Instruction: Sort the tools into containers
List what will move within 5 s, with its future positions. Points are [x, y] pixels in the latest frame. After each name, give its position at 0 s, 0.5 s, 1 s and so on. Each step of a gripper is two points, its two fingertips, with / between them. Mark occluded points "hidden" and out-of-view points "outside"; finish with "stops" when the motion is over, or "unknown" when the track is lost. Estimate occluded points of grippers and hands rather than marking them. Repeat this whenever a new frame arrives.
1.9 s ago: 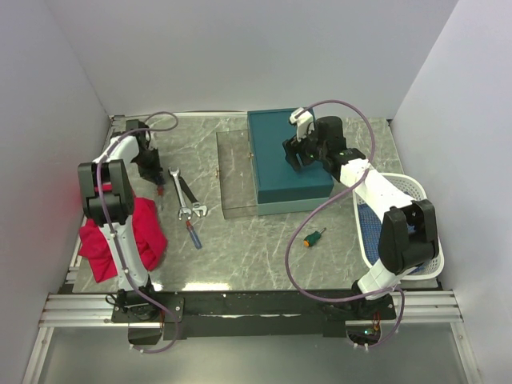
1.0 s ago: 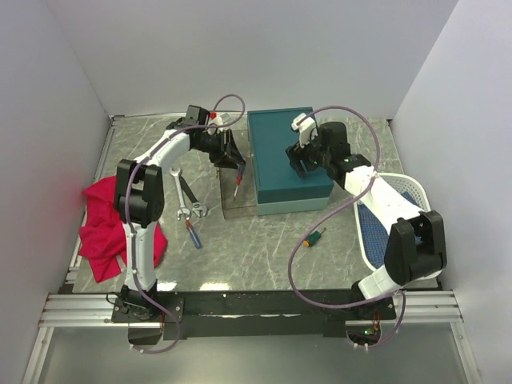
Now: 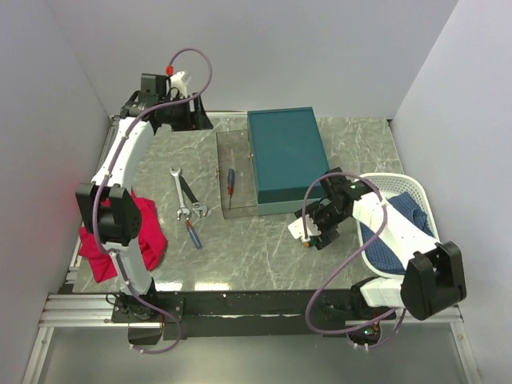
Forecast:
stubby green screwdriver: [313, 238] [313, 239] [307, 228] [235, 181] [180, 205] [160, 215] [160, 215] [160, 215] [164, 211] [189, 164] [226, 169]
robot's left gripper: [195, 127]/[211, 126] [171, 141]/[189, 138] [171, 143]/[188, 140] [160, 160]/[176, 153] [159, 171]/[174, 164] [145, 173]/[159, 178] [163, 212]/[173, 214] [155, 213]/[167, 213] [163, 218]/[171, 218] [183, 161]/[190, 161] [228, 168]/[235, 167]
robot's right gripper: [316, 240]/[304, 221] [314, 246]/[302, 234] [312, 244]/[306, 237] [249, 162]/[249, 161] [232, 165]/[233, 157] [242, 157]/[249, 141] [248, 160]/[257, 144] [249, 159]/[258, 143] [250, 159]/[258, 143] [253, 160]/[263, 145] [268, 152]/[280, 137]

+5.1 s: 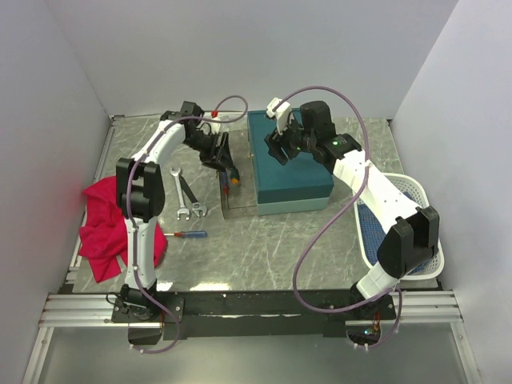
blue and red screwdriver: [226, 186] [226, 186] [226, 186] [226, 186] [226, 186] [226, 186] [226, 186] [225, 186] [225, 186] [227, 186] [242, 185]
blue and red screwdriver: [186, 234] [186, 234] [186, 234] [186, 234] [181, 218] [212, 160] [235, 161] [233, 185] [232, 186] [234, 185] [246, 184]
stubby green screwdriver: [234, 175] [240, 184] [235, 183] [234, 183] [234, 183] [234, 183] [235, 183] [241, 179] [241, 179] [243, 179] [255, 178]
clear plastic drawer: [246, 173] [246, 173] [246, 173] [246, 173] [246, 173] [246, 173] [246, 173] [246, 173] [246, 173] [249, 173] [265, 171]
robot's left gripper: [226, 170]/[235, 169] [194, 172]/[204, 181] [181, 212]/[184, 230] [196, 220]/[197, 237] [193, 222]/[193, 223] [218, 147]/[218, 147] [237, 150]/[240, 146] [225, 147]/[230, 141] [211, 152]/[211, 152] [216, 165]/[216, 165] [236, 165]/[236, 165]
robot's right gripper: [269, 152]/[281, 137] [269, 153]/[281, 138] [270, 156]/[281, 141] [272, 163]/[282, 148] [274, 165]/[284, 150] [275, 162]/[285, 148] [276, 166]/[286, 151] [278, 163]/[288, 149] [301, 142]/[301, 142] [291, 156]/[291, 156] [287, 157]/[287, 157]

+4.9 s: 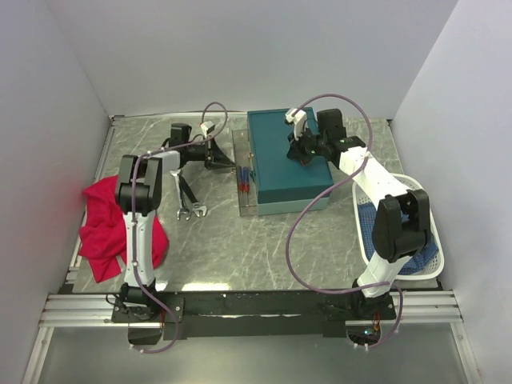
blue and red screwdriver: [241, 185] [253, 183] hidden hidden hidden hidden hidden hidden hidden hidden hidden
clear plastic drawer: [263, 171] [278, 170] [282, 170] stops
silver open-end wrench: [180, 194] [180, 194] [180, 194] [180, 194] [180, 194] [180, 194] [180, 194] [179, 194] [178, 196] [223, 143] [265, 127]
robot's left gripper: [235, 165]/[235, 165] [250, 169]/[250, 169] [253, 168]/[253, 168] [224, 162]/[225, 153] [218, 154]/[224, 144] [170, 191]/[188, 185] [167, 195]/[185, 190] [179, 192]/[181, 192] [178, 193]/[178, 193] [222, 141]/[223, 141] [267, 123]/[268, 123]
robot's right gripper: [287, 157]/[287, 157] [280, 159]/[280, 159] [275, 159]/[275, 159] [271, 159]/[277, 150] [272, 159]/[280, 148] [271, 160]/[280, 148] [272, 162]/[281, 150] [275, 163]/[283, 150] [277, 162]/[285, 149] [304, 148]/[321, 134] [333, 140]/[356, 133]

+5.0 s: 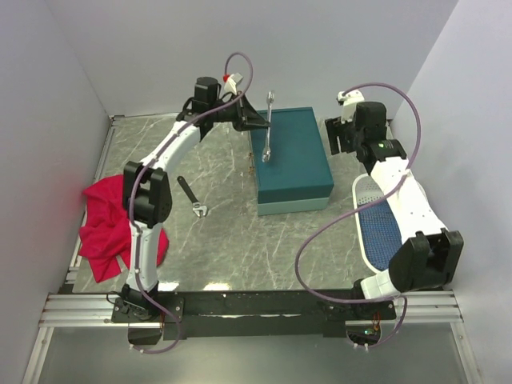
silver open-end wrench: [268, 126] [273, 136] [276, 143] [278, 146] [280, 146] [291, 141] [298, 139] stops
black-handled adjustable wrench: [192, 197] [192, 197] [192, 197] [192, 197] [192, 197] [193, 197] [194, 197] [209, 173] [237, 135] [255, 141] [255, 144]
robot's left gripper: [269, 124]/[269, 124] [272, 136]/[275, 133] [270, 136]/[277, 127] [195, 137]/[212, 129] [184, 185]/[201, 178] [186, 191]/[199, 186] [193, 191]/[193, 191] [207, 165]/[208, 164] [236, 124]/[237, 123] [263, 124]/[264, 124] [227, 117]/[227, 117]
robot's right gripper: [333, 141]/[355, 135] [328, 152]/[349, 146] [318, 149]/[337, 142] [280, 133]/[296, 126] [272, 144]/[287, 138] [286, 140]/[292, 138] [294, 138]/[307, 135] [299, 132]/[317, 128] [305, 140]/[323, 136] [306, 146]/[324, 142] [289, 138]/[300, 133]

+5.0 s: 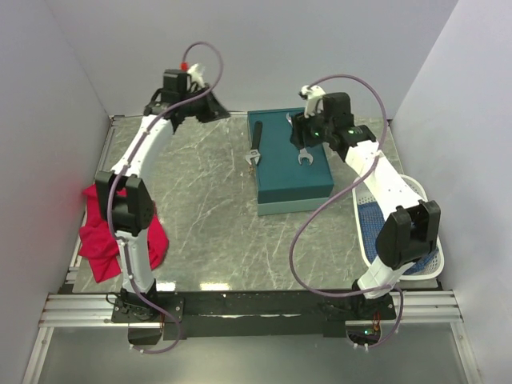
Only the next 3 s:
black-handled adjustable wrench: [255, 144] [255, 144] [258, 144] [268, 143] [274, 141] stops
robot's left gripper: [230, 115]/[231, 115] [221, 151]/[221, 151] [221, 144]/[221, 144] [227, 145]/[227, 145] [231, 144]/[233, 143] [218, 125]/[238, 122] [210, 114]/[237, 118]
robot's right gripper: [291, 140]/[304, 134] [255, 131]/[256, 131] [251, 140]/[252, 140] [258, 140]/[258, 140] [272, 139]/[276, 137] [274, 107]/[300, 97] [319, 171]/[347, 164]

